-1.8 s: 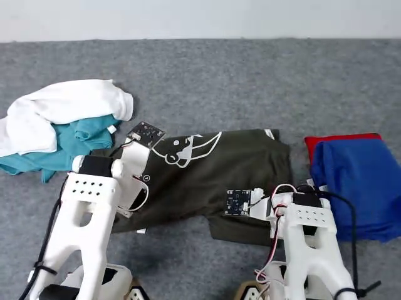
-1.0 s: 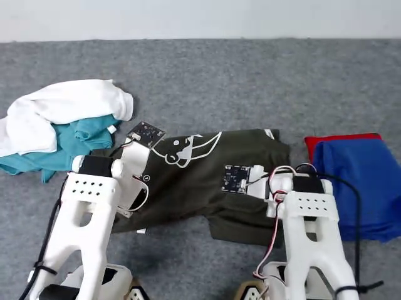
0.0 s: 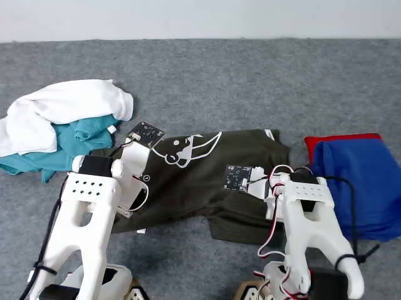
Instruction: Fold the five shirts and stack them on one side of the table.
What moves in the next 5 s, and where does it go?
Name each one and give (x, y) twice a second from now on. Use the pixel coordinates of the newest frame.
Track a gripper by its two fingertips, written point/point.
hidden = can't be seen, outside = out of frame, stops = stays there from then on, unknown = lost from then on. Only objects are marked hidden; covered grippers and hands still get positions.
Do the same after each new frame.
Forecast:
right gripper: (279, 201)/(276, 218) (281, 204)/(276, 220) (282, 205)/(277, 221) (281, 206)/(277, 222) (281, 208)/(276, 223) (279, 200)/(274, 215) (276, 186)/(270, 202) (272, 177)/(267, 192) (273, 180)/(267, 195) (273, 196)/(268, 212) (269, 220)/(265, 236)

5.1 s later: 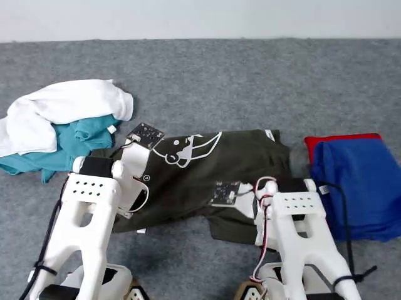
left gripper: (128, 209)/(122, 208) (128, 209)/(122, 208) (128, 209)/(122, 208) (128, 209)/(122, 208) (128, 209)/(122, 208) (128, 209)/(122, 208) (128, 209)/(122, 208) (128, 209)/(122, 208) (127, 207)/(120, 205) (121, 192)/(115, 191) (92, 187)/(84, 189)
right gripper: (268, 224)/(265, 241) (266, 239)/(265, 245) (268, 223)/(267, 228) (266, 202)/(265, 208) (262, 172)/(260, 178) (260, 172)/(257, 181) (255, 174)/(250, 186) (235, 186)/(231, 197) (223, 195)/(220, 205) (244, 188)/(239, 196) (276, 187)/(269, 194)

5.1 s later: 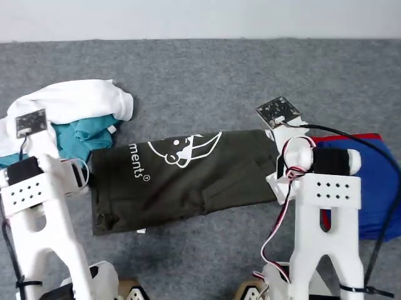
dark olive printed shirt: (190, 177) (190, 177) (190, 177) (190, 177) (190, 177) (187, 176) (177, 175) (182, 175) (194, 174) (206, 171) (217, 169)
left gripper: (85, 186)/(76, 189) (104, 186)/(86, 196) (112, 192)/(92, 204) (113, 195)/(93, 208) (106, 197)/(92, 206) (97, 192)/(90, 196) (85, 174)/(79, 177) (109, 166)/(103, 167) (154, 164)/(148, 163) (198, 162)/(192, 161) (241, 161)/(236, 158)
right gripper: (283, 187)/(276, 194) (283, 189)/(276, 196) (283, 189)/(276, 196) (283, 189)/(276, 196) (283, 189)/(276, 196) (283, 189)/(276, 196) (283, 189)/(276, 196) (283, 189)/(276, 196) (293, 191)/(286, 197) (311, 193)/(302, 197) (328, 195)/(319, 197)

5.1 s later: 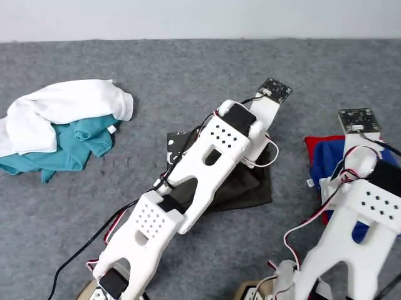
left gripper: (250, 161)/(245, 157) (263, 169)/(258, 166) (266, 158)/(252, 149) (207, 128)/(192, 123) (189, 146)/(181, 143) (187, 152)/(181, 150) (187, 152)/(181, 150) (187, 151)/(181, 149) (187, 149)/(180, 146) (179, 124)/(172, 123) (179, 139)/(172, 137)
right gripper: (331, 196)/(322, 197) (330, 195)/(321, 197) (323, 193)/(314, 196) (315, 191)/(306, 195) (276, 179)/(269, 185) (233, 169)/(226, 176) (239, 173)/(233, 179) (259, 183)/(252, 189) (271, 193)/(264, 199) (274, 169)/(265, 175) (266, 141)/(248, 148)

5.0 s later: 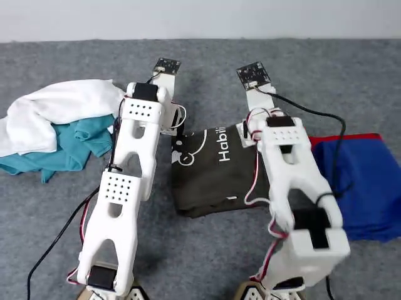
dark olive printed shirt: (225, 169) (225, 169) (225, 169) (224, 169) (222, 168) (218, 159) (242, 125) (303, 113) (340, 132) (359, 157) (363, 168)
left gripper: (179, 139)/(172, 137) (174, 133)/(168, 132) (171, 125)/(165, 123) (173, 112)/(167, 111) (173, 114)/(166, 113) (172, 117)/(166, 115) (172, 119)/(166, 117) (172, 121)/(166, 119) (176, 122)/(170, 120) (186, 124)/(180, 122) (187, 124)/(180, 122)
right gripper: (266, 141)/(248, 148) (268, 136)/(247, 145) (270, 138)/(248, 147) (273, 157)/(252, 164) (263, 159)/(249, 164) (253, 152)/(246, 155) (271, 118)/(265, 118) (318, 107)/(313, 104) (356, 125)/(352, 120) (385, 154)/(382, 148) (388, 171)/(384, 165)

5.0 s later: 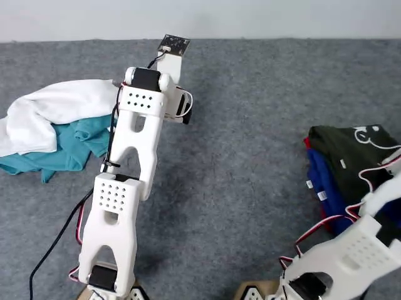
dark olive printed shirt: (363, 168) (365, 176) (366, 179) (366, 179) (366, 179) (364, 179) stops
left gripper: (187, 124)/(180, 122) (187, 124)/(180, 122) (187, 124)/(180, 122) (187, 124)/(180, 122) (187, 125)/(180, 123) (186, 132)/(179, 129) (186, 132)/(179, 129) (186, 132)/(179, 129) (186, 132)/(179, 129) (186, 132)/(179, 129) (177, 154)/(157, 148)
right gripper: (388, 171)/(384, 165) (385, 186)/(382, 181) (386, 193)/(381, 185) (386, 196)/(376, 181) (377, 185)/(367, 172) (329, 168)/(318, 163) (327, 163)/(316, 159) (366, 189)/(360, 182) (380, 208)/(377, 200) (393, 213)/(389, 206) (351, 212)/(345, 206)

